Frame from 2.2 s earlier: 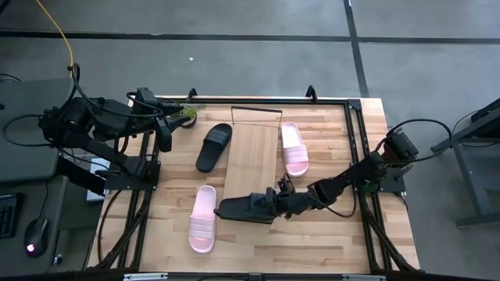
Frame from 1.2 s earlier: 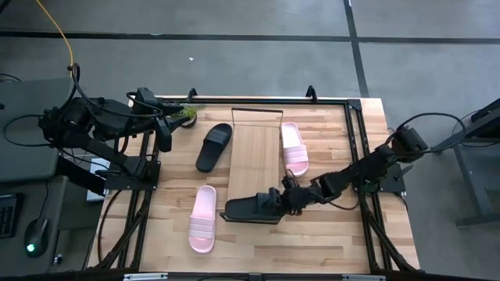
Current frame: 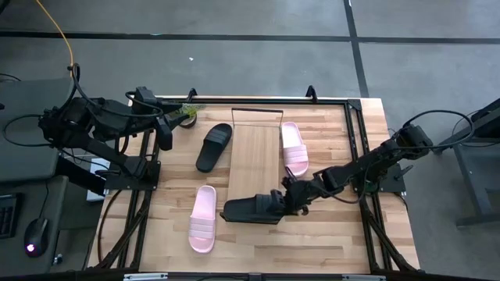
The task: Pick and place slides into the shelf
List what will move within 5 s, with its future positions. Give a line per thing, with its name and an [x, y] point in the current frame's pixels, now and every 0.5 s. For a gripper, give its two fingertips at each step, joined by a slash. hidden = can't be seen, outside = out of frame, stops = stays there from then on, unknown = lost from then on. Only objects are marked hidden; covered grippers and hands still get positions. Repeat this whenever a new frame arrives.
robot's left gripper: [183, 106]/[188, 114] [183, 106]/[188, 114] [183, 113]/[188, 121] [176, 117]/[181, 126] [181, 119]/[189, 125] [184, 128]/[192, 129] [204, 151]/[209, 148] [196, 151]/[199, 146] [201, 145]/[204, 140] [204, 141]/[207, 136] [210, 146]/[214, 141]
robot's right gripper: [268, 213]/[276, 215] [271, 209]/[279, 210] [282, 176]/[289, 178] [283, 149]/[289, 152] [284, 133]/[290, 136] [282, 124]/[287, 125] [280, 118]/[283, 120] stops

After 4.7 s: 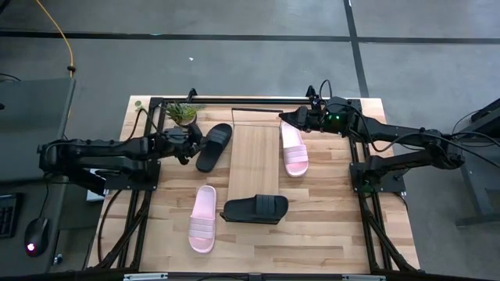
black slide sandal: [214, 147] [214, 147] [214, 147] [214, 146] [213, 145] [214, 143] [217, 140] [218, 138] [220, 129] [217, 120] [211, 110]
robot's left gripper: [206, 145]/[209, 139] [214, 147]/[217, 142] [216, 143]/[219, 138] [213, 139]/[216, 133] [212, 136]/[215, 131] [214, 134]/[214, 133] [220, 132]/[220, 132] [219, 130]/[219, 130] [221, 121]/[221, 121] [213, 110]/[213, 110] [210, 108]/[210, 108]

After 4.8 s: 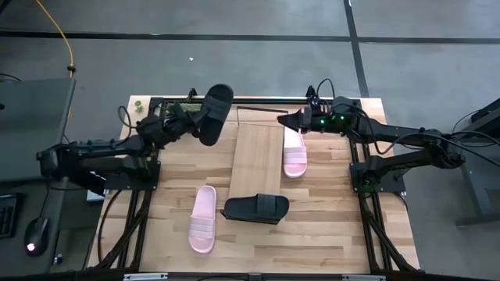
black slide sandal: [214, 114] [205, 104] [200, 100] [207, 106] [220, 113] [227, 115] [229, 115] [230, 115] [230, 114] [230, 114] [233, 111]
robot's left gripper: [210, 110]/[210, 110] [209, 102]/[209, 102] [191, 96]/[191, 96] [207, 108]/[207, 108] [222, 115]/[222, 115] [227, 116]/[227, 116] stops
robot's right gripper: [277, 118]/[278, 120] [278, 118]/[278, 120] [279, 116]/[278, 116] [286, 106]/[289, 103] [278, 114]/[281, 110] [265, 119]/[268, 115] [260, 118]/[263, 114] [253, 117]/[256, 114] [254, 114]/[254, 113] stops

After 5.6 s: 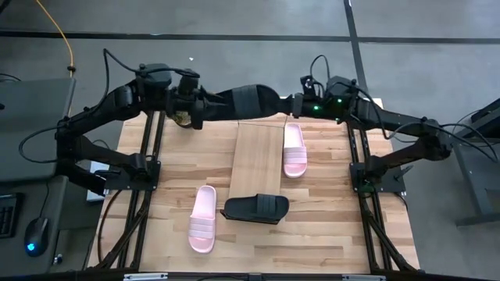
black slide sandal: [241, 104] [254, 101] [277, 101] [273, 121] [264, 138] [265, 149] [264, 162] [262, 170] [260, 172] [262, 171] [270, 167]
robot's left gripper: [224, 99]/[227, 105] [193, 76]/[197, 84] [187, 75]/[191, 83] [194, 77]/[198, 85] [195, 78]/[199, 85] stops
robot's right gripper: [267, 103]/[268, 103] [283, 102]/[283, 102] [303, 103]/[303, 103] [298, 123]/[299, 123] [290, 140]/[290, 141] [291, 151]/[292, 152] [289, 162]/[290, 162] [283, 169]/[284, 170] [280, 172]/[281, 172] [284, 170]/[284, 170] [294, 159]/[295, 160]

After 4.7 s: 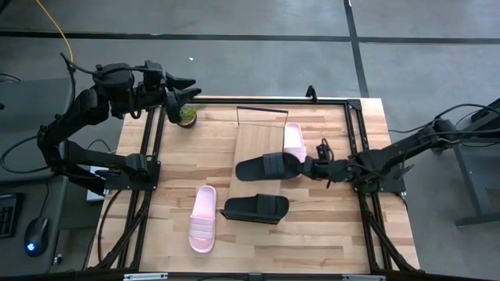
black slide sandal: [268, 167] [271, 166] [276, 156] [279, 150] [272, 163] [269, 168] [262, 173] [261, 175] [261, 176] stops
robot's right gripper: [290, 166]/[291, 166] [294, 165]/[295, 165] [296, 165]/[297, 165] [302, 155]/[302, 156] [295, 165]/[295, 166] [291, 169]/[291, 170] [284, 174]/[284, 174] [282, 174]/[282, 175] [282, 175]/[283, 176] [282, 177]/[283, 178] [280, 180]/[280, 181]

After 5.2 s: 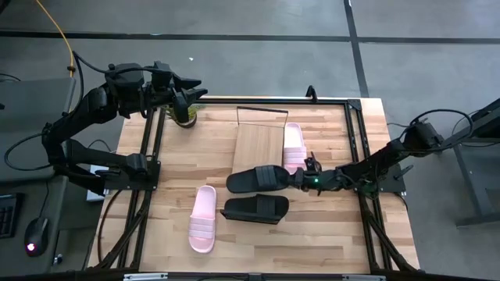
robot's left gripper: [201, 82]/[206, 90] [201, 82]/[206, 90] [201, 82]/[206, 90] [201, 82]/[206, 90] [201, 82]/[206, 90] [201, 82]/[206, 90] [201, 82]/[206, 90] [201, 84]/[206, 91] [204, 101]/[207, 109] [206, 111]/[206, 119] [212, 117]/[213, 125]
robot's right gripper: [279, 178]/[280, 179] [280, 181]/[281, 182] [280, 180]/[283, 183] [280, 183]/[285, 186] [281, 187]/[287, 190] [282, 189]/[288, 192] [295, 181]/[301, 184] [301, 159]/[305, 162] [301, 155]/[305, 159] [299, 154]/[303, 158] [297, 152]/[302, 155]

